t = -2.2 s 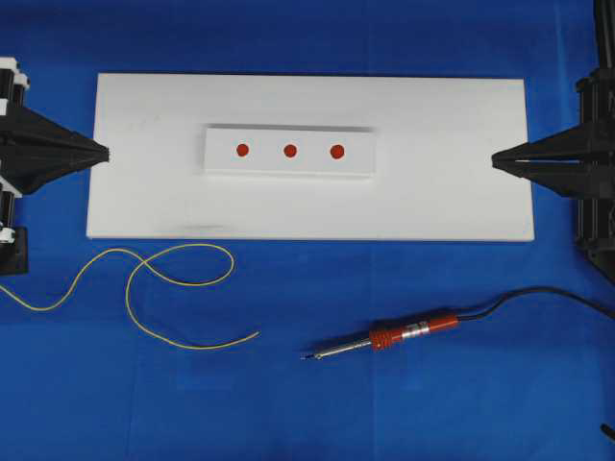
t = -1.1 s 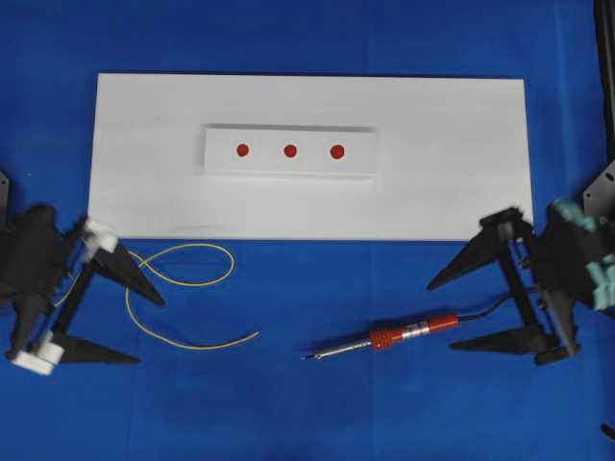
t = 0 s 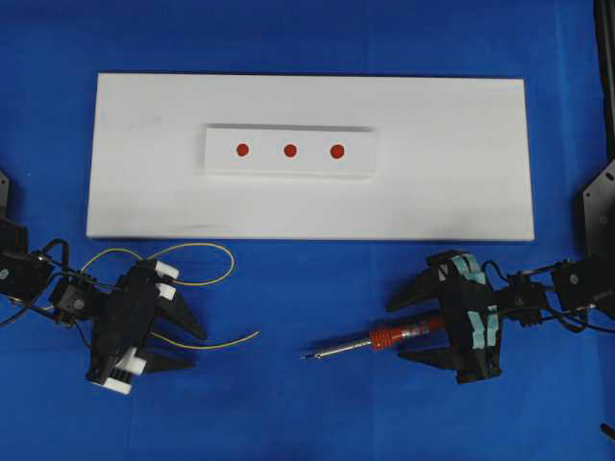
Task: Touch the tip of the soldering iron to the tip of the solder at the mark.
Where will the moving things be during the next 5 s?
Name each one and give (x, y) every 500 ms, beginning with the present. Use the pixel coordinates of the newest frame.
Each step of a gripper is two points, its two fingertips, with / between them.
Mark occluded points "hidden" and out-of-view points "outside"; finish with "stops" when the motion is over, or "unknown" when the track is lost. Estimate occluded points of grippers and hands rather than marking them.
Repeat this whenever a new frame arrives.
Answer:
red-handled soldering iron: (387, 337) (386, 336) (391, 335) (391, 299) (376, 223) (379, 184) (384, 158) (381, 156) (378, 155) (365, 152) (352, 149)
yellow solder wire: (142, 288) (145, 286) (141, 285) (140, 275) (146, 249) (147, 231) (148, 218) (143, 219) stops
robot's left gripper: (198, 335)/(186, 366) (199, 346)/(197, 351) (185, 346)/(183, 351) (172, 332)/(171, 338) (213, 225)/(213, 230) (231, 156)/(231, 162) (226, 156)/(227, 162) (195, 165)/(197, 170) (198, 170)/(199, 175) stops
robot's right gripper: (404, 354)/(397, 311) (400, 336)/(399, 328) (402, 341)/(401, 333) (406, 322)/(405, 313) (385, 228)/(386, 220) (388, 168)/(390, 161) (389, 167)/(392, 160) (387, 165)/(389, 158) (385, 163)/(387, 156) (385, 162)/(387, 154) (368, 160)/(371, 152)

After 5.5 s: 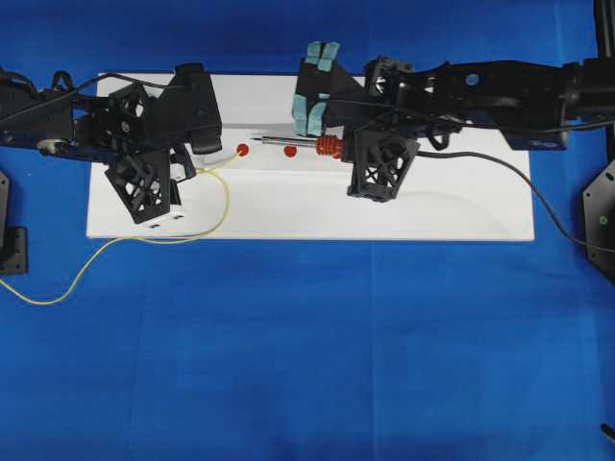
red-handled soldering iron: (338, 147) (332, 152) (327, 154) stops
yellow solder wire: (140, 220) (140, 220) (140, 220) (140, 220) (140, 220) (141, 220) (141, 220) (141, 220) (141, 220) (138, 219) (128, 217)
robot's left gripper: (197, 172)/(198, 177) (196, 172)/(197, 177) (196, 172)/(197, 177) (193, 173)/(194, 178) (201, 172)/(202, 177) (200, 172)/(201, 177) (200, 172)/(201, 177) (199, 172)/(200, 178) (198, 173)/(199, 178) (198, 171)/(199, 176) (154, 162)/(155, 168)

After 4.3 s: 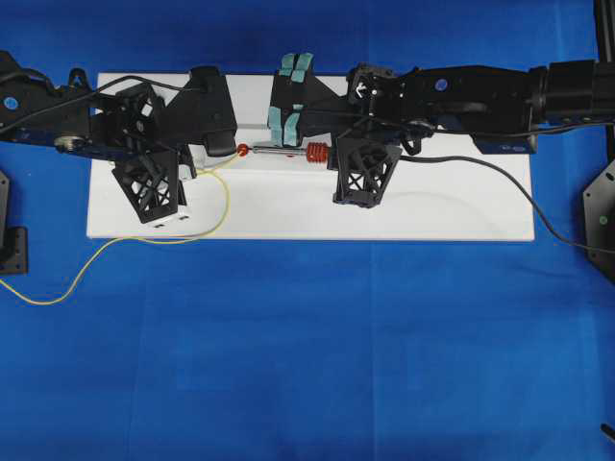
red-handled soldering iron: (325, 153) (325, 153) (325, 152) (352, 143) (381, 145) (381, 143) (384, 142) (384, 142) (380, 150) (373, 153) (372, 154)
yellow solder wire: (141, 220) (132, 218) (121, 215) (121, 215) (126, 214) (140, 212) (148, 212) stops
robot's left gripper: (198, 173)/(199, 178) (175, 165)/(176, 171) (150, 163)/(151, 168) (147, 163)/(148, 169) (153, 163)/(154, 169) (228, 156)/(229, 161) (254, 166)/(256, 171) (252, 168)/(253, 173) (252, 173)/(253, 178) stops
robot's right gripper: (331, 161)/(333, 154) (331, 161)/(333, 154) (331, 160)/(333, 153) (365, 149)/(367, 141) (387, 152)/(389, 144) (387, 151)/(389, 143) (390, 149)/(392, 141) (390, 150)/(392, 142) (388, 157)/(390, 149) (381, 162)/(382, 154) (382, 162)/(384, 154)

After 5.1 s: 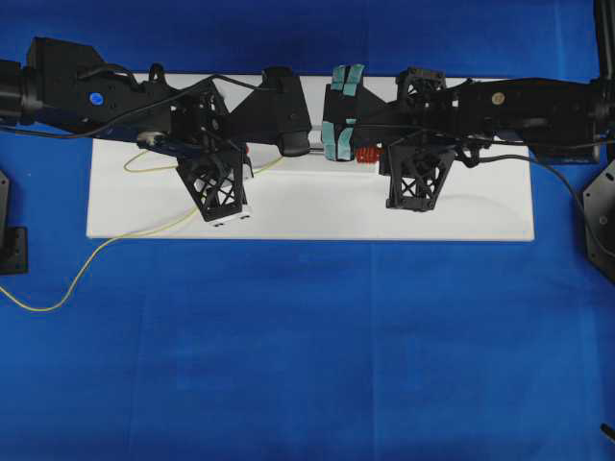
red-handled soldering iron: (372, 154) (372, 154) (372, 154) (372, 154) (372, 154) (373, 152) (384, 150) (426, 150) (432, 151) (439, 152) (433, 154)
yellow solder wire: (149, 214) (149, 214) (149, 214) (149, 214) (144, 214) (137, 214) (131, 213) (131, 213) (150, 211) (167, 208) (168, 208)
robot's left gripper: (250, 173)/(252, 178) (250, 172)/(251, 178) (250, 173)/(251, 178) (250, 173)/(251, 178) (248, 172)/(249, 177) (210, 159)/(211, 165) (204, 159)/(205, 165) (205, 159)/(206, 165) (260, 165)/(261, 171) (298, 173)/(299, 179) (300, 173)/(301, 178)
robot's right gripper: (383, 162)/(385, 155) (383, 162)/(385, 154) (383, 162)/(384, 154) (382, 162)/(384, 154) (382, 162)/(384, 154) (383, 162)/(384, 154) (393, 156)/(395, 148) (436, 159)/(439, 151) (440, 158)/(442, 150) (448, 162)/(450, 154) (446, 163)/(448, 156)

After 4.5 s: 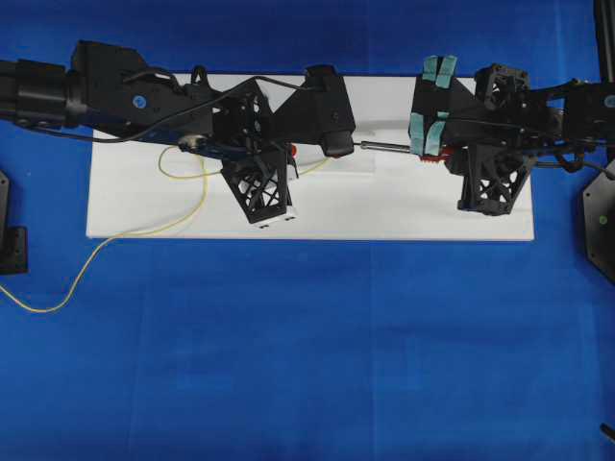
red-handled soldering iron: (439, 153) (433, 155) (428, 157) (425, 158) (424, 158) (424, 158) (424, 158) (423, 158) (422, 157) (422, 163) (424, 189)
yellow solder wire: (167, 208) (168, 208) (168, 208) (168, 208) (168, 208) (168, 208) (168, 208) (162, 208) (156, 207) (150, 210) (145, 223)
robot's left gripper: (298, 173)/(299, 178) (300, 172)/(301, 177) (299, 173)/(300, 178) (299, 173)/(300, 178) (300, 172)/(301, 178) (302, 172)/(303, 177) (300, 172)/(302, 178) (300, 173)/(301, 178) (294, 159)/(295, 165) (259, 146)/(260, 151) (245, 144)/(247, 149)
robot's right gripper: (448, 162)/(450, 154) (446, 164)/(448, 156) (434, 167)/(436, 159) (433, 168)/(435, 160) (432, 168)/(434, 160) (432, 167)/(434, 160) (432, 168)/(434, 160) (432, 168)/(434, 160) (432, 167)/(434, 160) (429, 164)/(431, 156) (463, 150)/(466, 143)

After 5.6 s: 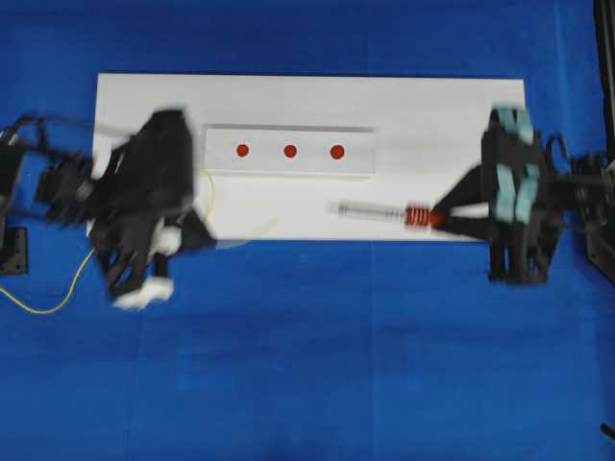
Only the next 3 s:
red-handled soldering iron: (426, 217) (406, 299) (385, 359) stops
yellow solder wire: (139, 238) (137, 270) (137, 293) (136, 296) stops
robot's left gripper: (217, 243)/(217, 249) (189, 360)/(188, 366) (192, 365)/(190, 372) (194, 336)/(177, 394) (179, 226)/(162, 292) (115, 145)/(109, 212) (83, 157)/(77, 219)
robot's right gripper: (436, 232)/(437, 223) (405, 339)/(403, 331) (397, 363)/(395, 355) (394, 377)/(385, 316) (425, 251)/(424, 186) (494, 197)/(499, 133) (491, 217)/(493, 162)

